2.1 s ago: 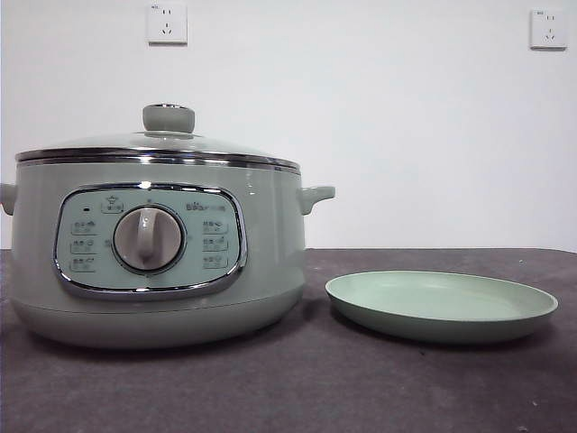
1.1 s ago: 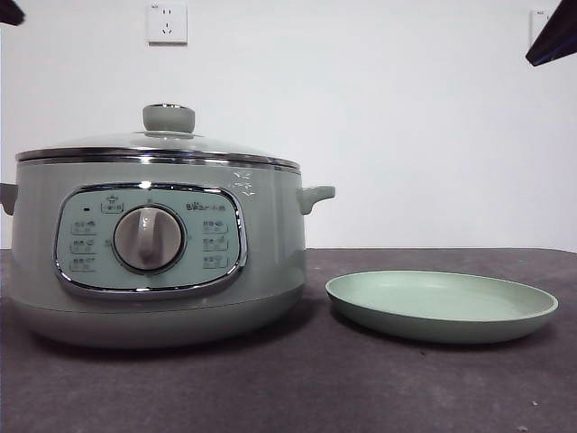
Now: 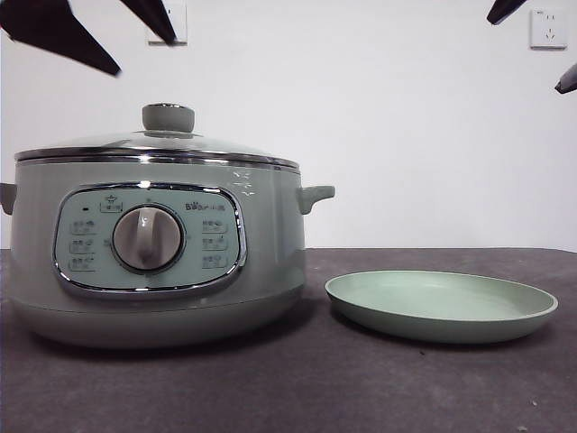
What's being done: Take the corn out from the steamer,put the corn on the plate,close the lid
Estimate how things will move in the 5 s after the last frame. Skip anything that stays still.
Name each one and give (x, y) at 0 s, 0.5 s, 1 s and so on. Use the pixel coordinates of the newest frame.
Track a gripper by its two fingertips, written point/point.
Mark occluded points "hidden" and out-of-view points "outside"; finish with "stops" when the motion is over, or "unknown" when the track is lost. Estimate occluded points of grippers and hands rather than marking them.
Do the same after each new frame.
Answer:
glass steamer lid: (159, 142) (159, 142) (147, 118) (128, 79) hidden hidden hidden hidden hidden (92, 20) (95, 17)
yellow corn cob: hidden hidden hidden hidden hidden hidden hidden hidden hidden (413, 117) (425, 217)
left gripper: (118, 73)/(173, 42) (147, 126)/(197, 108) (141, 104)/(181, 95) (123, 57)/(162, 50) outside outside outside outside outside outside outside
right gripper: (490, 22)/(557, 90) (489, 21)/(556, 89) (456, 22)/(517, 89) (345, 45)/(399, 104) (192, 100)/(255, 134) (147, 186)/(217, 202) (151, 231)/(206, 239) (160, 229)/(195, 235) (250, 178)/(285, 172) (362, 142)/(398, 122) (400, 235)/(434, 215)

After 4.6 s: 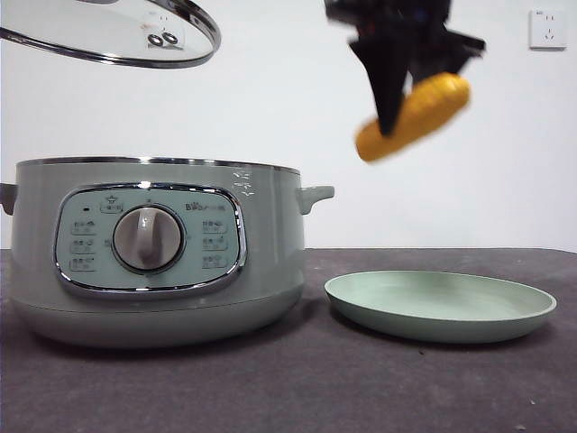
glass steamer lid: (92, 20) (95, 16) (98, 20) (107, 36) (136, 84) (163, 131) (163, 143) stops
yellow corn cob: (413, 117) (429, 247) (426, 277) (423, 294) stops
left gripper: outside outside outside outside (131, 51)/(171, 48) (160, 110)/(200, 108) (149, 119)/(198, 110) (131, 88)/(201, 74) outside outside outside
right gripper: (387, 134)/(424, 110) (404, 264)/(437, 245) (395, 291)/(445, 275) (390, 263)/(453, 252) (405, 137)/(473, 138) (442, 75)/(513, 78) (466, 71)/(537, 73) (468, 63)/(540, 65) outside outside outside

